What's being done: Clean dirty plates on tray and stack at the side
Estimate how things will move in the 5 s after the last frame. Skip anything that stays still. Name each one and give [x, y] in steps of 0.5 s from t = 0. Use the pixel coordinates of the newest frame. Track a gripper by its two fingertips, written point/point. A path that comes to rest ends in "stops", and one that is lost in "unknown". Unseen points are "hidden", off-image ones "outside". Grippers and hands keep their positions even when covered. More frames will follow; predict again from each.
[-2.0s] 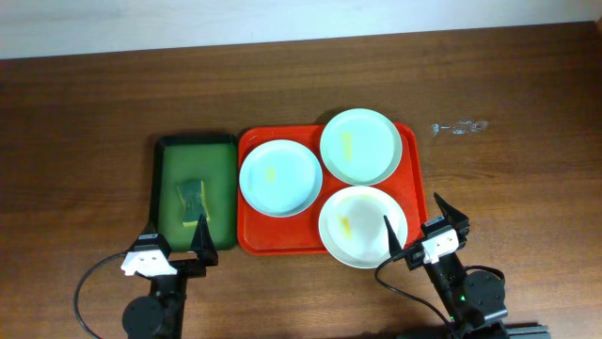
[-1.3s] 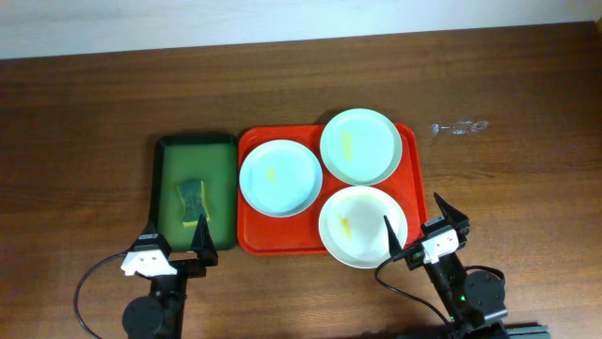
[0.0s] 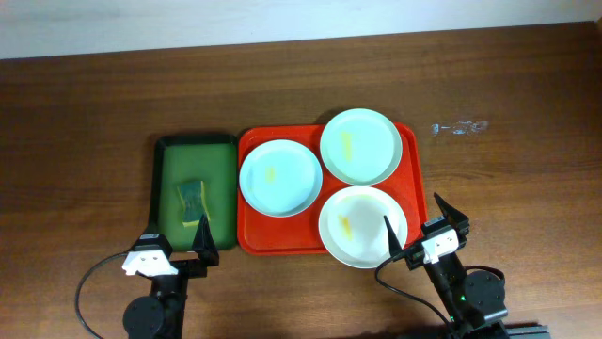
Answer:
green and yellow sponge: [194, 202] [194, 202] [194, 202] [194, 202] [194, 202] [194, 203] [193, 203] [193, 204] [197, 185] [237, 166] [266, 176]
robot's left gripper: [156, 221]/[203, 216] [156, 221]/[203, 216] [165, 218]/[213, 219] [167, 171]/[216, 164] [190, 197]/[208, 193] [183, 195]/[208, 191] [183, 205]/[203, 200] [185, 206]/[199, 203] [193, 183]/[193, 183] [241, 160]/[241, 160] [274, 174]/[274, 174]
robot's right gripper: [387, 216]/[433, 195] [387, 216]/[433, 195] [397, 213]/[446, 195] [362, 162]/[405, 152] [322, 176]/[336, 176] [319, 176]/[325, 176] [324, 180]/[324, 180] [325, 181]/[326, 181] [322, 181]/[334, 181] [328, 182]/[328, 182] [327, 183]/[327, 183]

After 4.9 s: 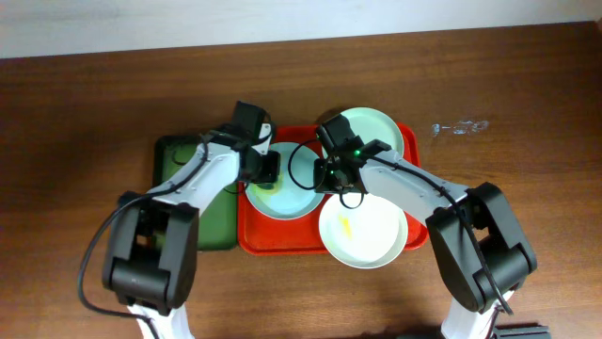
green and yellow sponge: [266, 176] [264, 174] [265, 164] [269, 160] [256, 171] [216, 186] [199, 205] stops
light blue plate: [286, 181] [286, 181] [286, 181] [286, 181] [286, 181] [287, 182] [287, 182] [286, 182] [285, 183] [257, 159] [220, 138]
robot's left gripper: [269, 173]/[269, 173] [264, 150]/[264, 150] [291, 179]/[291, 179] [270, 174]/[270, 174] [270, 179]/[270, 179] [227, 170]/[227, 170] [188, 211]/[213, 208] [124, 164]/[176, 145] stops
robot's right gripper: [327, 183]/[327, 183] [327, 183]/[327, 183] [327, 183]/[328, 183] [327, 183]/[328, 183] [327, 183]/[328, 183] [328, 183]/[329, 183] [322, 183]/[333, 184] [323, 181]/[329, 181] [326, 183]/[326, 183] [325, 158]/[325, 158] [244, 135]/[244, 135]

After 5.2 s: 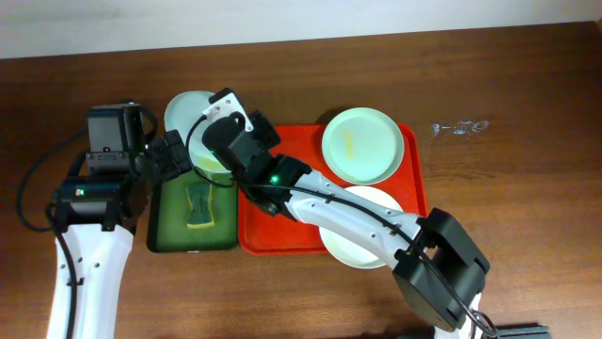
light blue plate: [204, 132] [190, 105] [198, 119] [220, 153] [296, 145] [412, 145] [465, 171] stops
white plate: [363, 227] [363, 227] [363, 227] [363, 227] [363, 227] [363, 227] [361, 227] [353, 227] [345, 228] [304, 206] [308, 203]
robot's right gripper: [242, 113]/[242, 113] [220, 86]/[220, 86] [219, 85]/[220, 85] [247, 132]/[247, 132] [310, 134]/[310, 134] [509, 180]/[509, 180] [483, 184]/[507, 206] [405, 202]/[447, 215] [387, 231]/[387, 231] [344, 213]/[351, 215] [340, 207]/[358, 208]

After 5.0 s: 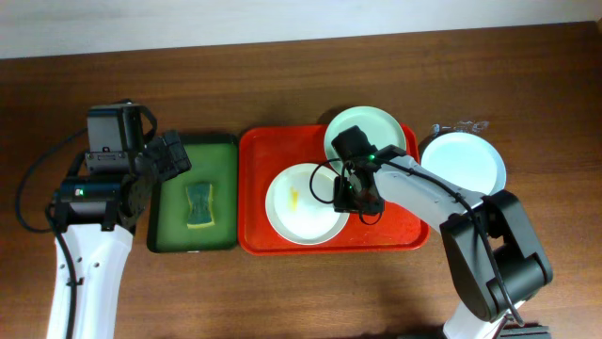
green and yellow sponge: [199, 205] [199, 205] [199, 205] [199, 203] [192, 185] [197, 192] [254, 193] [273, 180] [289, 204] [276, 203] [261, 194]
white plate: [308, 203] [308, 203] [308, 203] [308, 204] [308, 205] [303, 208] [297, 208] stops
robot's left gripper: [121, 165]/[174, 146] [143, 188]/[193, 170] [192, 210]/[215, 206] [192, 206]/[208, 203] [192, 189]/[192, 189] [196, 187]/[196, 187] [265, 183]/[265, 183] [295, 196]/[295, 196] [278, 204]/[278, 204] [282, 191]/[282, 191] [268, 187]/[268, 187]
robot's right gripper: [340, 207]/[357, 209] [342, 210]/[361, 211] [342, 211]/[361, 211] [342, 211]/[361, 211] [350, 209]/[351, 209] [339, 212]/[350, 213] [337, 209]/[337, 209] stops

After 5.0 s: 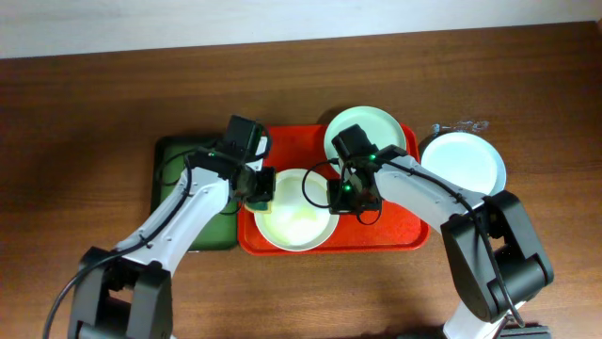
green and yellow sponge: [260, 193] [294, 218] [198, 199] [199, 211] stops
white plate: [296, 209] [296, 209] [296, 209] [295, 209] [283, 198] [235, 148] [209, 142] [218, 138] [253, 159] [266, 163] [266, 166]
robot's left gripper: [265, 188]/[265, 188] [300, 217]/[300, 217] [199, 204]/[199, 204] [148, 169]/[198, 156] [110, 176]/[163, 158] [88, 190]/[142, 169] stops
robot's right gripper: [337, 210]/[337, 210] [337, 210]/[337, 210] [337, 210]/[337, 210] [335, 210]/[339, 210] [333, 206]/[333, 206] [274, 147]/[274, 147] [228, 118]/[228, 118] [230, 117]/[230, 117] [273, 128]/[273, 128] [309, 152]/[334, 155] [295, 171]/[310, 172]

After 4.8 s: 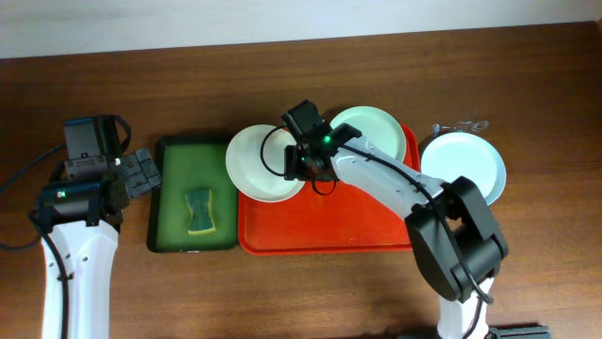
white plate: [267, 163] [265, 171] [269, 181] [282, 162] [410, 160] [481, 166] [464, 169] stops
pale green plate: [365, 144] [365, 144] [365, 144] [365, 144] [365, 144] [365, 144] [365, 144] [365, 144] [355, 153] [329, 171] [314, 177]
robot's right gripper: [289, 169]/[310, 170] [305, 176]/[306, 176] [312, 186]/[313, 186] [311, 187]/[312, 187] [488, 166]/[488, 166] [508, 191]/[508, 192] [407, 165]/[437, 174] [387, 143]/[409, 147] [395, 157]/[395, 157] [345, 185]/[356, 186] [352, 181]/[352, 181]

